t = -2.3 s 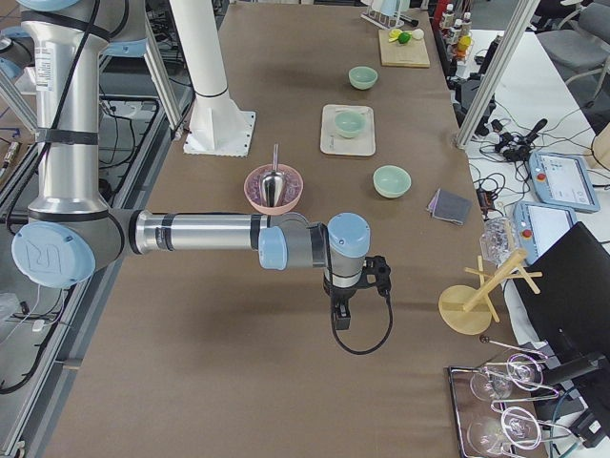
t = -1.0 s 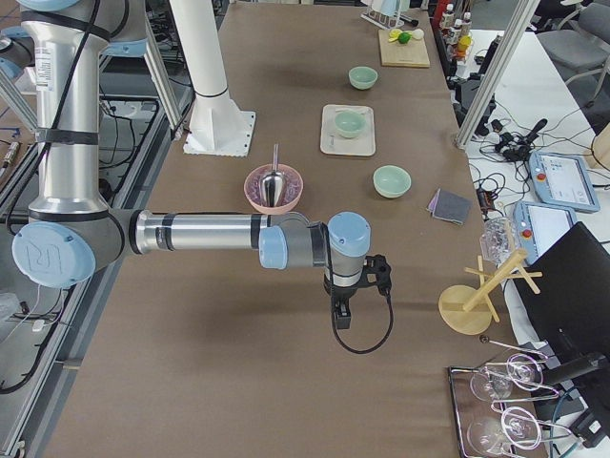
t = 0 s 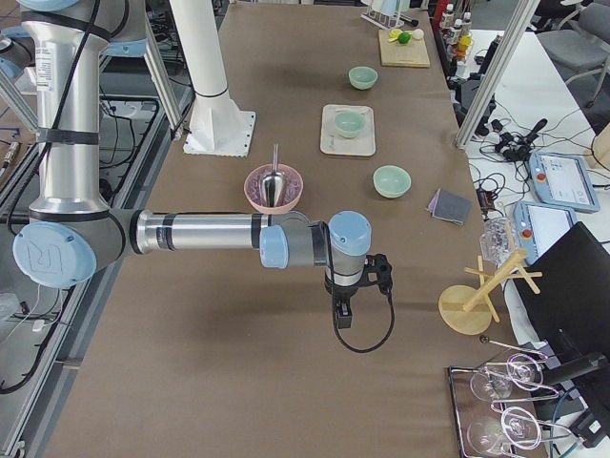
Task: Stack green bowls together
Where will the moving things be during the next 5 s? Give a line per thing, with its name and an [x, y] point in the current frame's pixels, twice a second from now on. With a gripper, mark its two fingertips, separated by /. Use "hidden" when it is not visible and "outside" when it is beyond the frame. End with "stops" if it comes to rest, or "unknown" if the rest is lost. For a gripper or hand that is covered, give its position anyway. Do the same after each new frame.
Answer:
robot's left gripper: outside outside outside outside outside outside outside outside [356, 5]/[356, 13] [363, 27]/[363, 34] [366, 48]/[367, 55]
robot's right gripper: [337, 290]/[342, 322] [337, 289]/[342, 322] [337, 289]/[342, 322] [337, 289]/[342, 321] [337, 288]/[342, 320] [337, 288]/[343, 320] [338, 286]/[343, 318] [339, 275]/[346, 307] [349, 253]/[357, 282] [360, 227]/[363, 254] [364, 209]/[368, 235]

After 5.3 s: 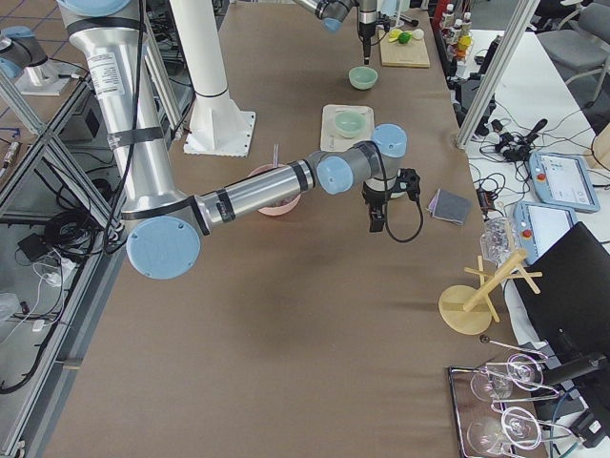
green bowl: [362, 77] [362, 77] [363, 76] [373, 61] [373, 75] [371, 86] [366, 92] [361, 98] [356, 104] [351, 110] [350, 116]
green bowl: [392, 181] [392, 181] [392, 181] [392, 181] [392, 181] [392, 181] [392, 181] [392, 181] [392, 178] [394, 167] [395, 152]
robot's left gripper: [364, 56]/[365, 64] [359, 67]/[358, 75] [358, 74]/[357, 77] [368, 60]/[368, 61] [372, 70]/[372, 70] [364, 86]/[364, 87] [358, 94]/[358, 94] [354, 97]/[355, 97] [351, 101]/[351, 102] [345, 109]/[345, 110] [344, 107]/[346, 110]
robot's right gripper: [368, 205]/[372, 230] [372, 202]/[376, 226] [372, 199]/[377, 223] [372, 200]/[377, 223] [375, 192]/[380, 213] [392, 188]/[394, 208] [391, 184]/[392, 203] [385, 188]/[385, 203] [388, 191]/[388, 192] [394, 177]/[394, 178] [395, 164]/[395, 166]

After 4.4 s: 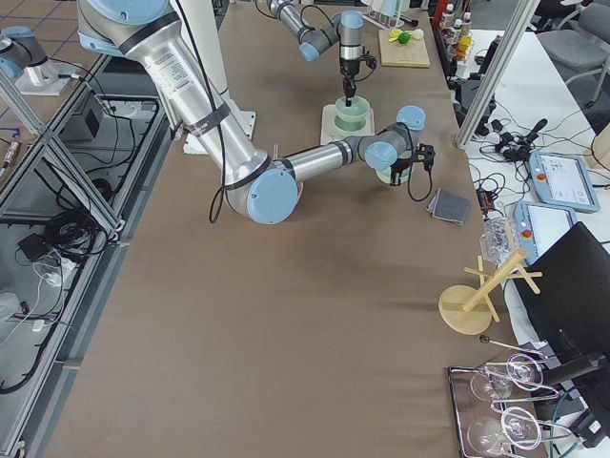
green bowl: [394, 171] [395, 156] [394, 142] [375, 124] [364, 118] [354, 113] [353, 115] stops
robot's left gripper: [346, 107]/[347, 108] [343, 109]/[344, 111] [355, 87]/[360, 93] [368, 64]/[371, 69] [372, 51]/[374, 55] [372, 50]/[374, 55] [371, 51]/[373, 55] [374, 45]/[377, 50] [381, 22]/[379, 28] [376, 6]/[375, 13] outside/[366, 6]
robot's right gripper: [393, 181]/[393, 182] [395, 167]/[395, 168] [391, 154]/[391, 155] [372, 138]/[372, 140] [360, 129]/[360, 130] [352, 124]/[352, 125] [352, 119]/[351, 126] [357, 111]/[357, 129] [369, 147]/[376, 166] [386, 200]/[399, 221] [376, 237]/[390, 263]

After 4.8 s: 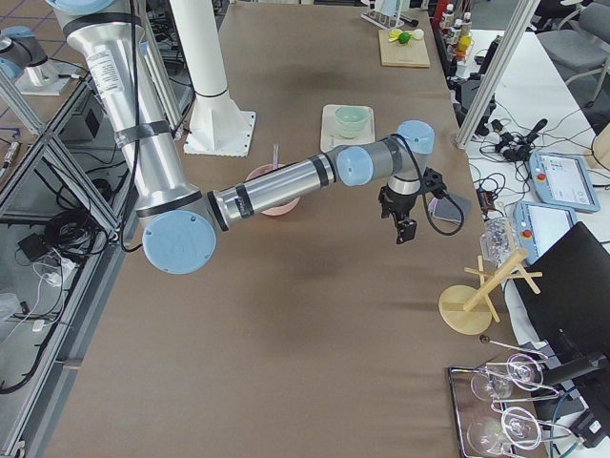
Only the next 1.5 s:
robot's left gripper: [370, 3]/[369, 9] outside/[360, 1] outside outside
robot's right gripper: [383, 222]/[398, 246] [366, 258]/[381, 285] [334, 296]/[347, 329] [322, 305]/[330, 340]

